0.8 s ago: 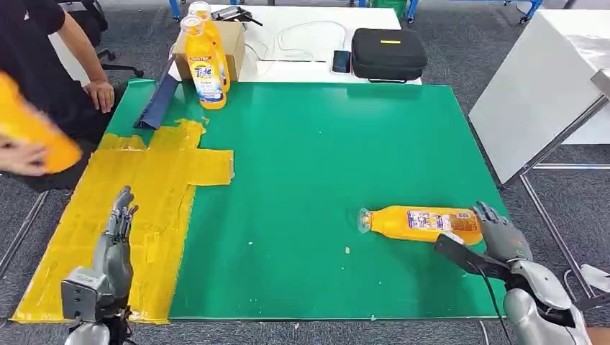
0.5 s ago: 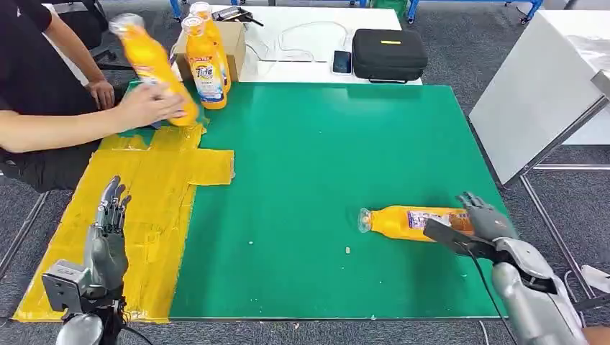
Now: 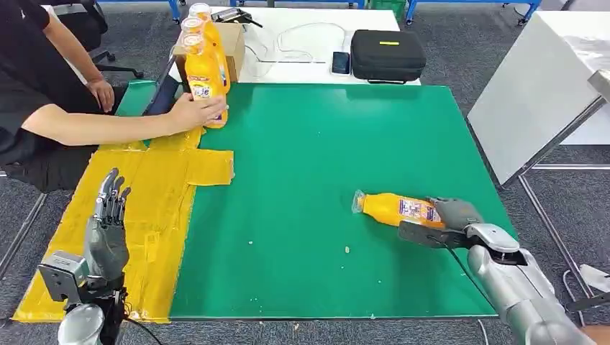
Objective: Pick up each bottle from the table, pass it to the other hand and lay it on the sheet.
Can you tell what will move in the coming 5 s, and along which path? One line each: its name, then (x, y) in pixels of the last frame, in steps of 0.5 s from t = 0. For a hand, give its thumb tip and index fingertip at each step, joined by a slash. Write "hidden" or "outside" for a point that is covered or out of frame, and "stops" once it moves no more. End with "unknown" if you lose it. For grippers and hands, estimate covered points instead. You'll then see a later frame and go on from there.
orange detergent bottle: (412, 212) (386, 202) (292, 196) (229, 210) (195, 236) (187, 248) (191, 252) (190, 250) (172, 251) (175, 254) (172, 240)
left robot hand: (129, 189)/(116, 170) (139, 199)/(125, 179) (184, 199)/(172, 176) (209, 249)/(190, 186) (224, 271)/(207, 186) (221, 277)/(220, 218) (225, 282)/(215, 224) (225, 269)/(198, 224) (201, 267)/(191, 222) (195, 269)/(196, 227) (199, 253)/(193, 199)
right robot hand: (421, 232)/(428, 199) (391, 236)/(405, 200) (298, 242)/(316, 199) (240, 264)/(257, 212) (211, 293)/(223, 235) (209, 301)/(215, 239) (212, 306)/(225, 245) (287, 303)/(295, 230) (339, 300)/(356, 228) (376, 291)/(396, 221) (376, 284)/(394, 215)
human hand on the left: (202, 93)/(225, 98) (92, 70)/(128, 70) (74, 52)/(101, 39) (58, 36)/(80, 16) (58, 40)/(75, 20) (62, 48)/(75, 29) (72, 142)/(85, 148) (90, 142)/(93, 154) stops
human hand on the right: (91, 91)/(101, 109) (91, 93)/(99, 112) (100, 61)/(107, 76) (83, 14)/(96, 24) (74, 3)/(89, 11) (72, 8)/(83, 15) (116, 96)/(129, 92) outside outside outside outside

